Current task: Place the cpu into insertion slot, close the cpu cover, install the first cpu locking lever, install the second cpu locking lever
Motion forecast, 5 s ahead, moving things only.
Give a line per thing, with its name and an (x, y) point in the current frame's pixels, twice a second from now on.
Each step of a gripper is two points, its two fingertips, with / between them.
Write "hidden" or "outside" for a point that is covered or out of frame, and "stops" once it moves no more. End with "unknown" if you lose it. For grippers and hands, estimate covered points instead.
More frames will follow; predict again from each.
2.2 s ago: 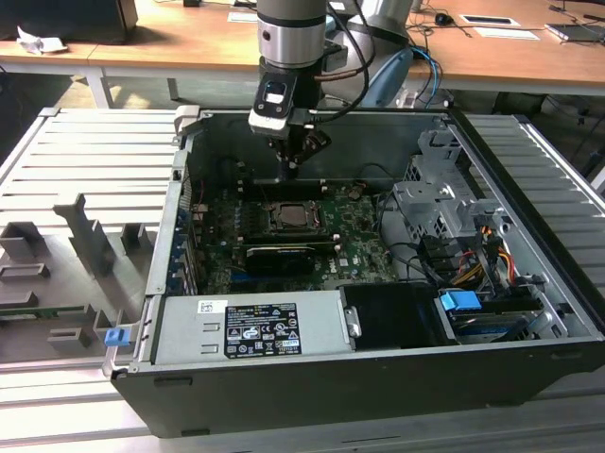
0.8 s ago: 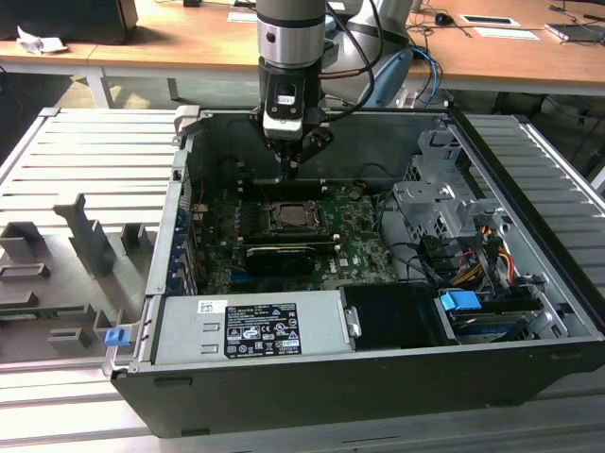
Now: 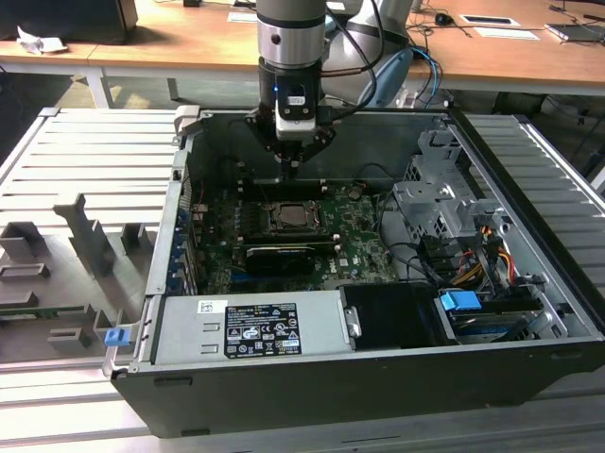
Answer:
gripper: (289, 180)/(288, 180) (288, 180)/(287, 180) (287, 180)/(287, 180) (287, 180)/(286, 180) (280, 181)/(279, 181) (271, 181)/(270, 181) (261, 183)/(260, 183) (255, 185)/(254, 185) (250, 188)/(249, 188) stops

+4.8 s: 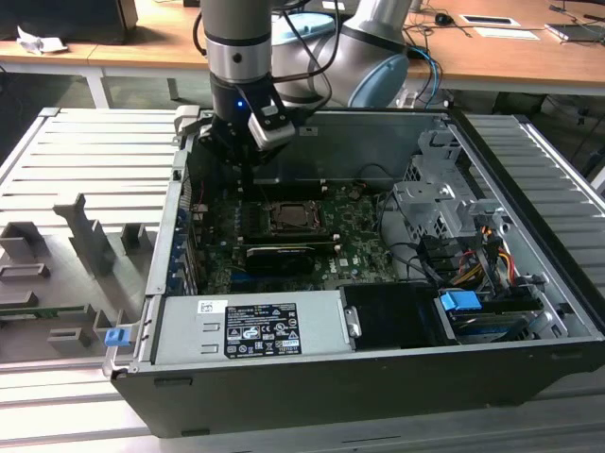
first metal cpu locking lever: (264, 193) (264, 193) (264, 193) (266, 193) (271, 191) (276, 191) (280, 192) (284, 193) (288, 194) stops
gripper: (247, 187)/(247, 187) (247, 183)/(247, 183) (248, 182)/(247, 182) (254, 182)/(253, 182) (264, 182)/(263, 182) (281, 184)/(281, 184) (285, 183)/(285, 183) (286, 185)/(285, 185) (287, 189)/(287, 190) (291, 192)/(290, 192) (292, 193)/(292, 193)

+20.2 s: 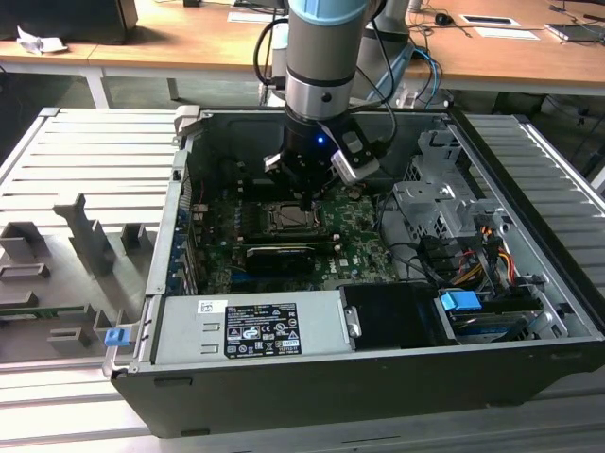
gripper: (305, 210)/(305, 210) (306, 213)/(305, 213) (306, 217)/(306, 217) (307, 219)/(306, 219) (307, 222)/(307, 222) (307, 224)/(307, 224) (304, 225)/(304, 225) (293, 225)/(293, 225) (286, 224)/(285, 224) (281, 227)/(281, 227) (277, 231)/(277, 231)

